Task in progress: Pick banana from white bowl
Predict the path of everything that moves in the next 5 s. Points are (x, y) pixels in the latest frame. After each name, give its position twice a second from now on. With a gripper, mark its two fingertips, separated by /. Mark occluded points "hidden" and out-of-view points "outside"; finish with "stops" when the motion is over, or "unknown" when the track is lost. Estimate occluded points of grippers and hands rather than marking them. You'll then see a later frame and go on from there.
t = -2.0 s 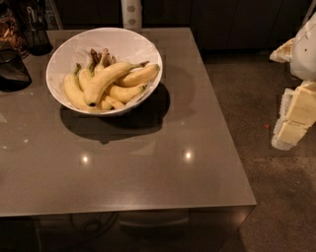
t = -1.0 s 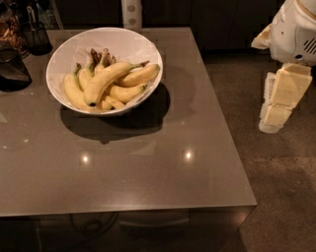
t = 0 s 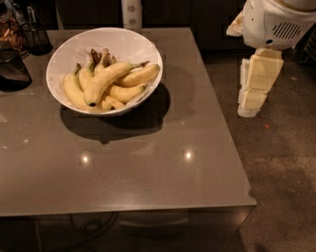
robot gripper: (247, 114)/(228, 32) (209, 91)/(193, 16) (165, 72)/(152, 7) (155, 71)/(142, 14) (145, 70)/(133, 21) (136, 69)/(125, 27) (129, 67)/(118, 32) (127, 69)/(116, 38) (126, 72)/(114, 42) (127, 77)/(115, 50) (128, 80)/(116, 54)

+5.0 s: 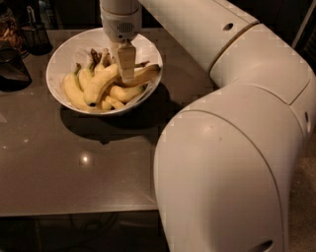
yellow banana: (108, 78) (108, 78) (108, 78) (108, 78) (108, 78) (108, 78) (109, 77) (110, 78) (111, 79) (108, 83) (108, 88)
robot gripper: (128, 80)/(116, 54) (128, 84)/(115, 58) (128, 83)/(118, 62) (128, 80)/(122, 64) (128, 78)/(123, 64) (129, 76)/(125, 63) (133, 75)/(128, 60) (133, 74)/(129, 59) (132, 73)/(129, 58) (130, 76)/(127, 60) (132, 82)/(129, 64)

